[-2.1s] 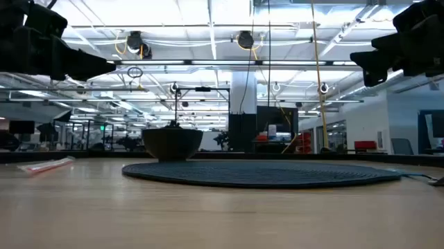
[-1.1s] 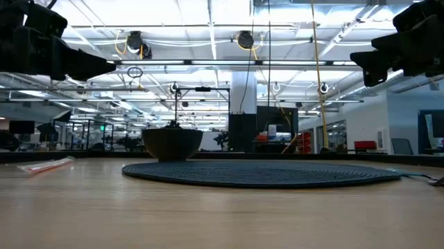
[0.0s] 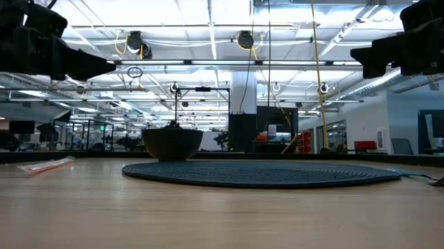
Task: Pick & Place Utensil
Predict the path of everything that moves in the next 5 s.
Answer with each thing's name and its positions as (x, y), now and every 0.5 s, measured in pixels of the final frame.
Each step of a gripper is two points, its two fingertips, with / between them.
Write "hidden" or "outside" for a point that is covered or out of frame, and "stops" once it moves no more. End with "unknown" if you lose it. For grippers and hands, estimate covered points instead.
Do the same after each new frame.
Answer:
robot's left gripper: (116, 67)/(107, 64) (116, 67)/(107, 64) (116, 63)/(107, 57) (116, 54)/(105, 41) (117, 61)/(108, 46) (116, 42)/(109, 30) (121, 55)/(127, 51) (161, 63)/(168, 59) (170, 70)/(174, 66) (159, 93)/(158, 94) (164, 109)/(159, 109)
robot's right gripper: (375, 48)/(355, 56) (375, 23)/(355, 39) (375, 11)/(355, 28) (365, 20)/(350, 37) (365, 31)/(348, 49) (363, 18)/(346, 33) (361, 18)/(345, 32) (360, 23)/(344, 37) (360, 23)/(344, 36) (360, 31)/(344, 44) (360, 28)/(344, 41)

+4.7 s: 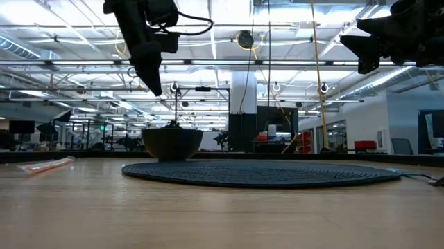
dark bowl: (172, 144) (172, 144) (172, 144) (172, 144) (169, 144) (166, 144) (166, 138) (168, 109) (178, 80) (198, 46) (215, 65)
robot's left gripper: (159, 94)/(160, 93) (156, 118)/(154, 120) (142, 128)/(153, 126) (143, 141)/(153, 140) (148, 141)/(149, 141) (148, 141)/(149, 141) (149, 136)/(149, 136) (153, 110)/(154, 110) (165, 95)/(165, 94) (190, 67)/(190, 66) (206, 84)/(206, 83)
robot's right gripper: (360, 29)/(344, 42) (360, 28)/(344, 41) (360, 28)/(344, 41) (360, 28)/(344, 41) (360, 28)/(344, 41) (360, 28)/(344, 42) (359, 30)/(344, 44) (359, 30)/(344, 44) (359, 28)/(344, 41) (360, 20)/(344, 34) (360, 19)/(344, 34)

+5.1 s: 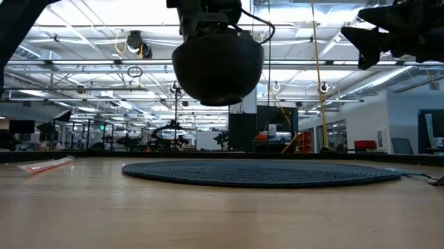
dark bowl: (218, 69) (237, 75) (225, 120) (219, 132) (217, 137) stops
robot's left gripper: (206, 88)/(206, 87) (226, 91)/(226, 91) (209, 126)/(210, 126) (206, 137)/(206, 137) (205, 137)/(206, 137) (206, 137)/(207, 136) (206, 131)/(211, 125) (187, 36)/(191, 27) (158, 20)/(161, 7) (159, 38)/(162, 28) (159, 38)/(162, 28)
robot's right gripper: (360, 19)/(345, 34) (360, 25)/(344, 39) (359, 28)/(344, 42) (359, 28)/(344, 42) (359, 28)/(344, 42) (359, 28)/(344, 42) (359, 28)/(344, 42) (359, 33)/(344, 47) (348, 32)/(335, 49) (333, 65)/(328, 75) (390, 77)/(388, 89)

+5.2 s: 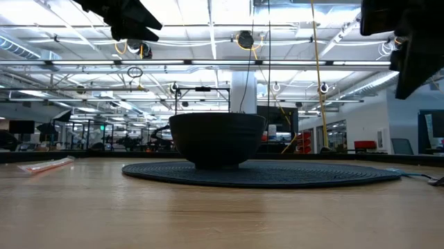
metal fork: (421, 176) (421, 176) (421, 176) (421, 176) (418, 176) (415, 175) (413, 175) (407, 176) hidden hidden (420, 173)
robot's left gripper: (159, 39)/(162, 29) (158, 40)/(161, 29) (158, 40)/(161, 29) (157, 43)/(159, 32) (157, 43)/(159, 32) (156, 43)/(159, 32) (156, 44)/(159, 33) (154, 47)/(156, 37) stops
robot's right gripper: (408, 80)/(402, 92) (407, 113)/(412, 121) (421, 149)/(430, 154) (415, 162)/(430, 166) (414, 175)/(430, 178) (407, 152)/(422, 158) (407, 159)/(421, 162) (414, 171)/(425, 172) outside (428, 148)/(436, 147) (425, 151)/(436, 149)

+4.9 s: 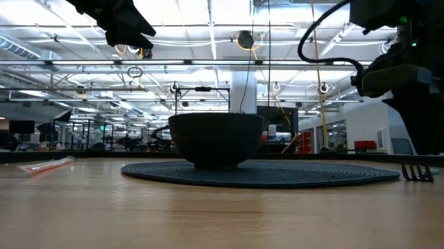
metal fork: (420, 173) (420, 173) (420, 173) (420, 173) (420, 173) (420, 173) (420, 173) (424, 173) (436, 173) hidden (437, 172)
robot's left gripper: (153, 47)/(155, 35) (153, 47)/(155, 35) (154, 46)/(156, 34) (154, 45)/(155, 35) (154, 46)/(155, 36) (154, 46)/(155, 36) (153, 53)/(154, 44) (153, 53)/(155, 43) (155, 51)/(156, 41) (157, 47)/(158, 36) (157, 47)/(159, 36)
robot's right gripper: (422, 146)/(431, 145) (429, 156)/(437, 155) (401, 126)/(415, 132) (371, 121)/(404, 134) (391, 152)/(439, 162) (412, 165)/outside (440, 178)/outside outside outside outside outside

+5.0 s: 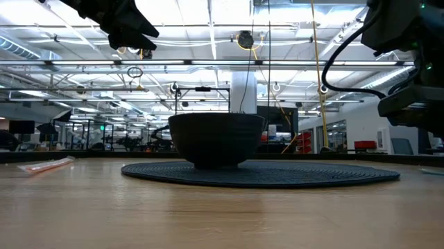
metal fork: (437, 172) (432, 174) (430, 174) (430, 174) (428, 174) (424, 171) (423, 171) (419, 150) (362, 101) (306, 49) (265, 33)
robot's left gripper: (157, 47)/(159, 36) (158, 46)/(160, 34) (159, 43)/(162, 30) (159, 43)/(162, 30) (159, 43)/(162, 30) (162, 38)/(165, 24) (162, 38)/(165, 24) (162, 37)/(165, 23) (162, 36)/(165, 23) (164, 33)/(167, 18) (171, 22)/(167, 4)
robot's right gripper: outside outside outside outside outside (438, 162)/(438, 162) (438, 161)/(438, 161) (416, 146)/(416, 146) (352, 96)/(352, 96) (301, 43)/(301, 43) (264, 26)/(264, 26)

